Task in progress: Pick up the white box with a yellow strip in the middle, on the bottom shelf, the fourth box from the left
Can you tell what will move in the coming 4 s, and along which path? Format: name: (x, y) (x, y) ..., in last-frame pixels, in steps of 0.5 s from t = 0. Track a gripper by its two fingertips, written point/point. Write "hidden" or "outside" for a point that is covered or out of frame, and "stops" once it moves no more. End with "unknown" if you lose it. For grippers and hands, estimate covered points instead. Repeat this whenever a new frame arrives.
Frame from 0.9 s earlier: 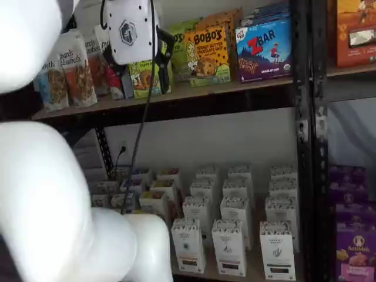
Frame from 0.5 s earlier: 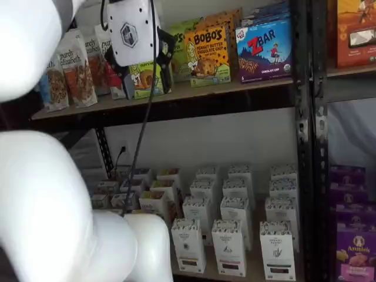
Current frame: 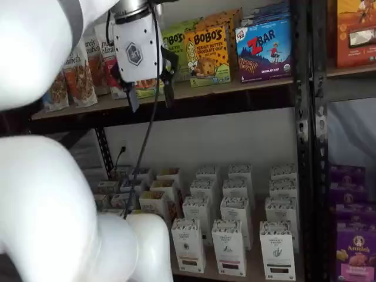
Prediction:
gripper: (136, 105)/(169, 101) (139, 127)/(169, 125) (135, 149)/(163, 147) (133, 165)/(159, 164) (135, 181)/(160, 180) (142, 192)/(165, 191) (151, 201)/(173, 201) (154, 215)/(176, 215) (161, 226)/(182, 226)

